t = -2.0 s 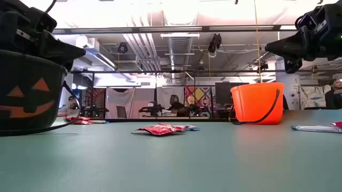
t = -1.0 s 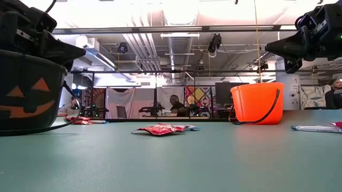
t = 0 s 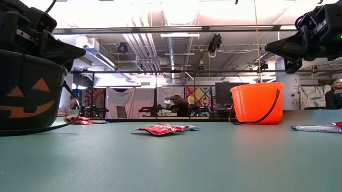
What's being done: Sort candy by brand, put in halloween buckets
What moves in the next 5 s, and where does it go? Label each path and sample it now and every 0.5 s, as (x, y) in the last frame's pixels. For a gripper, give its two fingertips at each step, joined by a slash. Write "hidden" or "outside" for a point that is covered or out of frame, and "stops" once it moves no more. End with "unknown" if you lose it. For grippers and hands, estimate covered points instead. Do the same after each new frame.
red candy packet: (77, 119) (77, 119) (77, 119) (77, 119) (77, 119) (77, 119) (77, 119) (87, 119) (103, 108) (116, 70) (107, 36)
red candy packet: (82, 122) (82, 122) (82, 122) (82, 122) (82, 122) (82, 122) (82, 122) (86, 123) (90, 123) stops
robot's left gripper: (84, 50)/(84, 50) (80, 4)/(80, 4) (90, 42)/(90, 42) (93, 72)/(98, 69) (87, 93)/(99, 92) (75, 112)/(88, 113) (70, 114)/(81, 115) (77, 122)/(89, 122) (97, 117)/(98, 117) (135, 69)/(136, 69) (70, 29)/(70, 29)

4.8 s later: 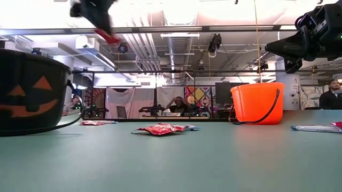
red candy packet: (92, 123) (92, 123) (92, 123) (93, 123) (93, 123) (94, 123) (107, 105) (129, 77) (81, 53) (15, 30) hidden
robot's left gripper: (109, 37)/(109, 37) (33, 60)/(34, 60) (23, 88)/(30, 88) (80, 66)/(99, 64) (89, 105)/(104, 107) (88, 123)/(102, 125) (108, 124)/(109, 124) (137, 82)/(137, 82) (113, 15)/(113, 15) (33, 37)/(33, 37) (36, 62)/(39, 61)
robot's right gripper: (265, 54)/(265, 54) (265, 54)/(265, 54) (265, 54)/(265, 54) (264, 54)/(264, 55) (261, 52)/(261, 52) (261, 54)/(261, 54) (265, 59)/(265, 59) (261, 40)/(261, 40) (253, 52)/(252, 53) (224, 17)/(224, 17) outside

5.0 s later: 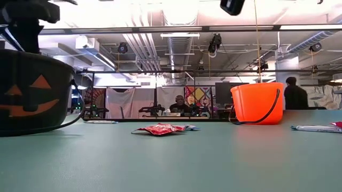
red candy packet: (159, 129) (159, 129) (159, 129) (157, 130) (156, 130) (154, 131) (121, 99) (89, 68) (57, 37) hidden hidden
robot's left gripper: (36, 62)/(39, 61) (107, 46)/(117, 35) (136, 92)/(153, 87) (148, 116)/(168, 112) (143, 127)/(163, 128) (131, 135)/(149, 138) (125, 135)/(130, 136) (108, 55)/(108, 54) (50, 40)/(50, 40) (21, 84)/(21, 84) (27, 88)/(27, 88)
robot's right gripper: outside outside outside outside outside outside outside (225, 7)/(225, 7) (197, 0)/(197, 1) (194, 2)/(195, 2) outside

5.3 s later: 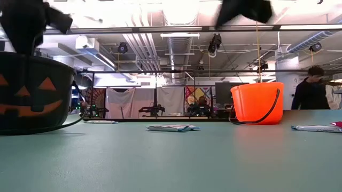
red candy packet: (339, 125) (339, 125) (326, 127) (241, 131) (144, 134) (143, 135) (142, 136) (126, 91) (81, 36) (49, 52) hidden
robot's left gripper: (30, 68)/(29, 65) (79, 13)/outside (93, 9)/outside (97, 16)/outside (110, 75)/(110, 67) (140, 114)/(136, 116) (141, 142)/(128, 150) (128, 111)/(127, 111) (60, 34)/(60, 34) (42, 68)/(41, 68) (50, 37)/(48, 26)
robot's right gripper: (216, 32)/(217, 33) (325, 91)/(325, 91) outside (213, 100)/(214, 101) (216, 50)/(216, 51) (195, 6)/(196, 7) outside outside outside outside outside

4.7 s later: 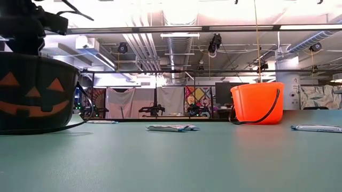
robot's left gripper: (40, 74)/(40, 74) (37, 1)/outside outside outside outside outside (41, 16)/(40, 16) (44, 72)/(44, 72) (48, 81)/(49, 80) (26, 19)/outside outside

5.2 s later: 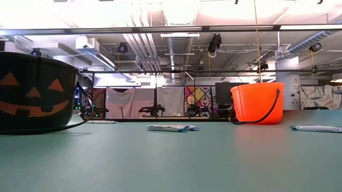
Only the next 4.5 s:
robot's left gripper: outside outside outside outside outside (35, 26)/(34, 26) (26, 88)/(25, 88) (12, 12)/outside outside outside

